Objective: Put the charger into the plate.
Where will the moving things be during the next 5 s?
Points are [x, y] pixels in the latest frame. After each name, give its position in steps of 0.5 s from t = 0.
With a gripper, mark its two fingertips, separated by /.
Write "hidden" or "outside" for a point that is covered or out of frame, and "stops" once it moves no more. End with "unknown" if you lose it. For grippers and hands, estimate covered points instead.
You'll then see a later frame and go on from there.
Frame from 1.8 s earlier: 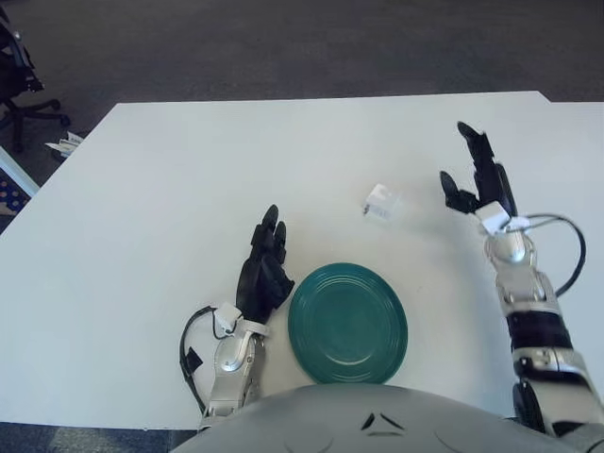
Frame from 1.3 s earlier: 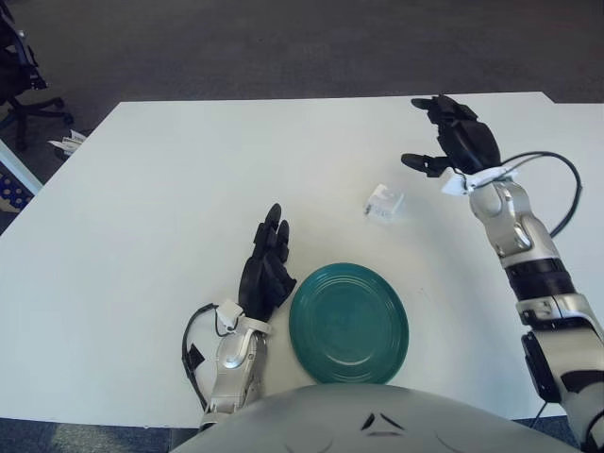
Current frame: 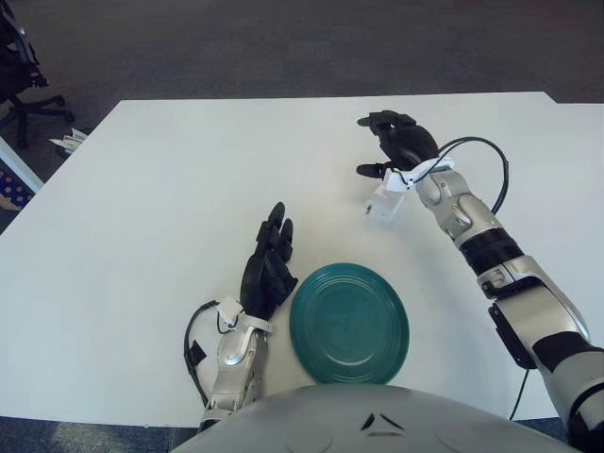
right gripper: [357, 170]/[358, 122] [359, 182]/[360, 137] [360, 193]/[361, 149] [365, 202]/[368, 163] [370, 199]/[371, 162] [375, 195]/[374, 160] [381, 199]/[377, 166] [386, 200]/[379, 169] [387, 201]/[382, 169] [380, 206]/[375, 171] [376, 210]/[369, 172]

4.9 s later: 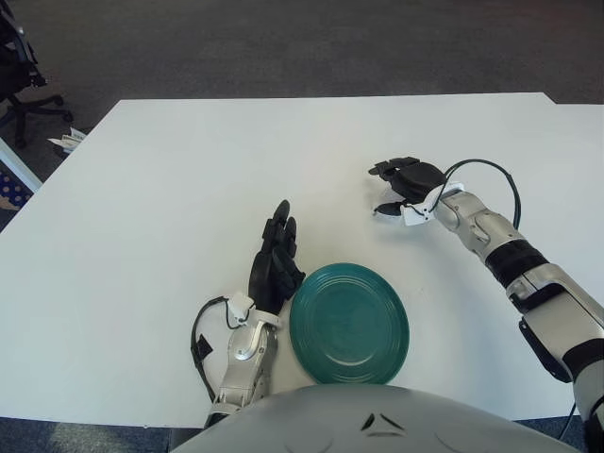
white charger: [391, 207] [391, 207] [391, 207] [391, 207] [392, 206] [392, 205] [392, 204] [393, 204] [394, 205] [399, 202] [405, 199]
right gripper: [375, 210]/[369, 172] [380, 212]/[371, 174] [385, 214]/[374, 176] [390, 220]/[378, 182] [392, 223]/[381, 184] [392, 221]/[381, 183] [391, 220]/[380, 182] [391, 223]/[378, 185] [393, 224]/[379, 187] [398, 221]/[384, 186] [399, 216]/[391, 183]

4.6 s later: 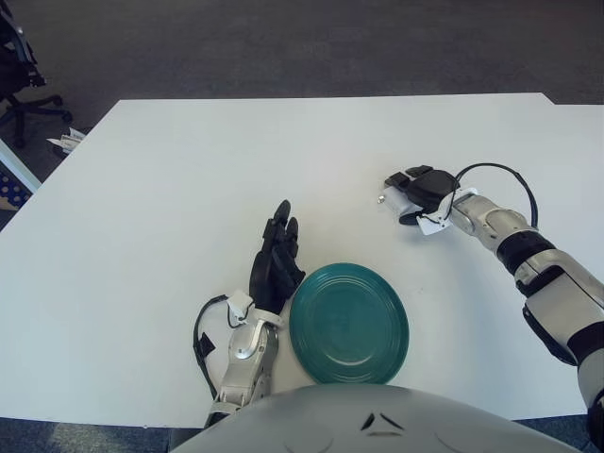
white charger: [401, 201] [406, 198] [407, 198] [407, 197] [404, 190] [397, 198] [389, 205] [382, 221] [377, 260] [378, 284] [378, 303]
right gripper: [399, 220]/[386, 185] [399, 215]/[393, 182] [401, 215]/[393, 182] [402, 216]/[392, 182] [402, 211]/[385, 178] [395, 220]/[374, 185] [388, 230]/[363, 192] [383, 247]/[351, 207] [384, 286]/[342, 246] [391, 311]/[342, 274] [395, 329]/[341, 294]

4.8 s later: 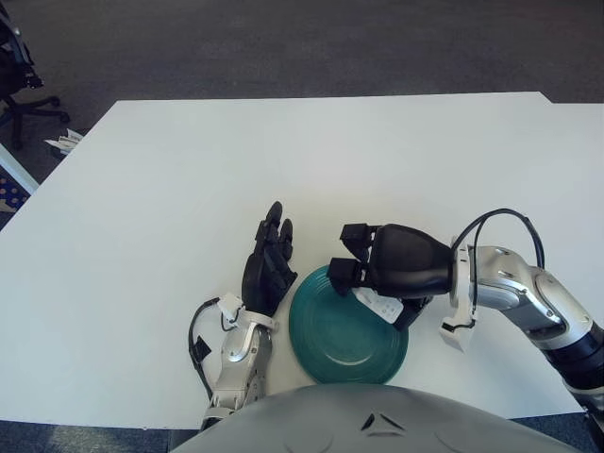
white charger: [378, 300] [376, 307] [374, 314] [365, 317] [363, 308] [353, 294] [357, 291] [355, 290] [354, 289] [359, 284] [375, 286]
left gripper: [268, 247]/[278, 202] [268, 247]/[278, 202] [268, 247]/[278, 202] [263, 248]/[276, 205] [255, 249]/[275, 208] [258, 253]/[289, 210] [262, 258]/[293, 209] [265, 257]/[296, 210] stops
right gripper: [396, 327]/[342, 292] [394, 334]/[340, 297] [391, 341]/[339, 303] [382, 347]/[332, 300] [373, 343]/[315, 276] [362, 329]/[303, 245] [360, 326]/[303, 242] [359, 324]/[302, 240] [358, 323]/[301, 238] [361, 317]/[305, 232] [379, 321]/[316, 238]

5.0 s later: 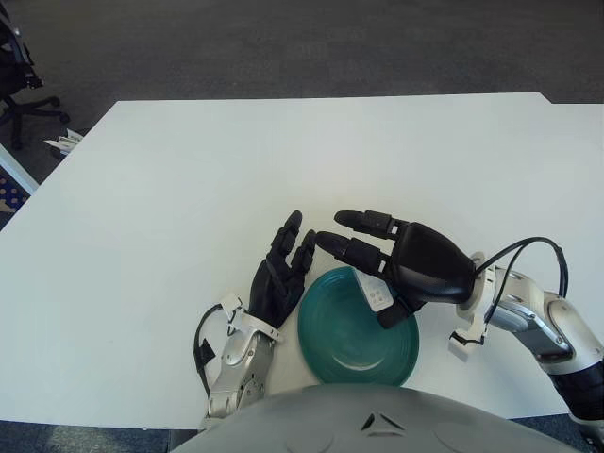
white charger: [375, 286] [372, 284] [377, 288] [377, 292] [380, 299] [385, 307] [386, 318] [383, 329] [380, 329] stops
left gripper: [268, 257]/[298, 211] [265, 250]/[295, 210] [264, 252]/[291, 208] [270, 251]/[288, 207] [268, 245]/[283, 206] [265, 242]/[280, 205] stops
right gripper: [379, 321]/[316, 238] [383, 318]/[311, 236] [388, 324]/[312, 239] [390, 328]/[312, 242] [394, 335]/[313, 250] [400, 342]/[317, 263] [404, 347]/[319, 272] [404, 347]/[318, 273] [405, 347]/[319, 272] [407, 346]/[320, 271] [423, 282]/[364, 224]

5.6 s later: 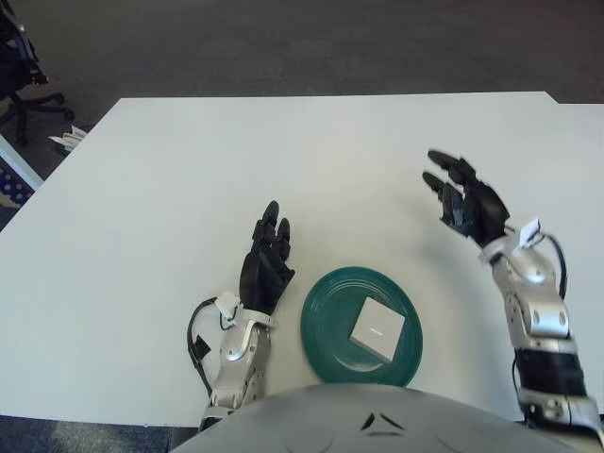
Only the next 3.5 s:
left gripper: [263, 246]/[275, 202] [257, 253]/[270, 207] [251, 259]/[266, 211] [239, 286]/[256, 227] [221, 303]/[237, 233] [230, 306]/[242, 232] [237, 307]/[250, 231] [237, 307]/[251, 229]
right gripper: [446, 186]/[429, 153] [451, 209]/[432, 179] [455, 231]/[435, 204] [450, 250]/[429, 219] [448, 257]/[425, 222] [441, 263]/[422, 225] [438, 265]/[422, 223] [440, 268]/[424, 222]

